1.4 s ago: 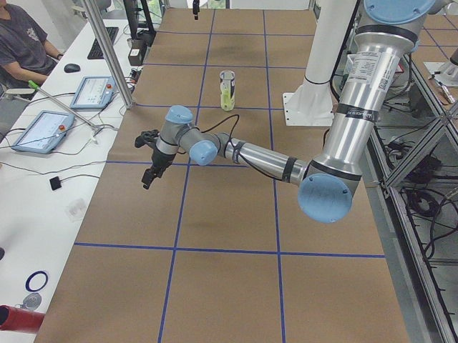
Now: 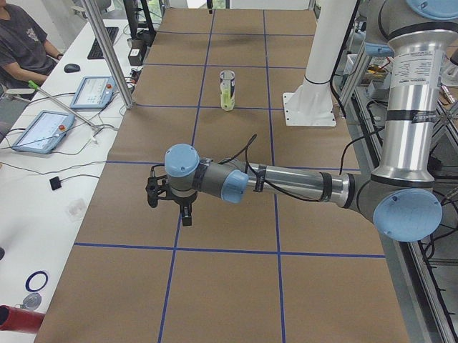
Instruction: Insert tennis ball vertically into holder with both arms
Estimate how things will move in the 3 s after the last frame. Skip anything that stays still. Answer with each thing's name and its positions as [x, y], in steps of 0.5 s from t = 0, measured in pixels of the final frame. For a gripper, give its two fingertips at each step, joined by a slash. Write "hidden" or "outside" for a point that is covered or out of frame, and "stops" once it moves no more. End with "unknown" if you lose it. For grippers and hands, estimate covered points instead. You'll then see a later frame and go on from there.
robot's left gripper: [187, 222]/[187, 197] [190, 237]/[194, 212] [194, 246]/[197, 221] stops

